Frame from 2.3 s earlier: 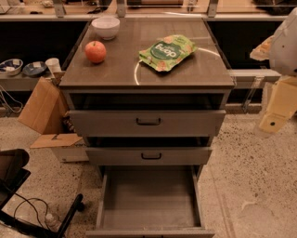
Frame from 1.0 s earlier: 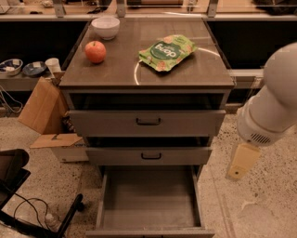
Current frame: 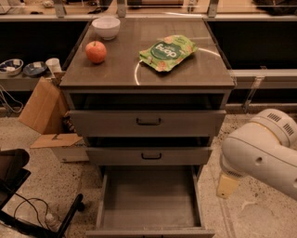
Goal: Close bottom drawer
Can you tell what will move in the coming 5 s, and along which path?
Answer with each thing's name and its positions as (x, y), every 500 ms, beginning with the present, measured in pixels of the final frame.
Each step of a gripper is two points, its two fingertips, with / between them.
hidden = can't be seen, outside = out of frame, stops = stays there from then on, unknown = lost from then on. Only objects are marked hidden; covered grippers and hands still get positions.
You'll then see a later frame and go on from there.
robot gripper: (226, 150)/(222, 197) (224, 165)/(220, 207) (220, 212)/(217, 236) (217, 231)/(214, 236) outside outside outside outside outside outside outside

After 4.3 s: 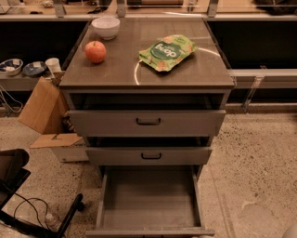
gray drawer with black handle: (151, 203) (151, 200) (150, 197) (150, 190) (150, 183) (149, 177) (149, 174) (149, 172) (149, 172) (149, 170) (149, 169)
robot gripper: outside outside (187, 226)/(185, 231) (183, 215)/(182, 220) (177, 204)/(176, 208) (171, 192)/(170, 196) (169, 186)/(168, 190) (169, 183)/(168, 187) (169, 183)/(168, 187) (170, 178)/(166, 199) (172, 175)/(166, 202)

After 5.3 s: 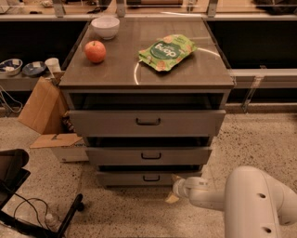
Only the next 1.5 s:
robot gripper: (173, 175)/(167, 201) (171, 180)/(167, 194) (178, 183)/(177, 190) (187, 183)/(185, 187)

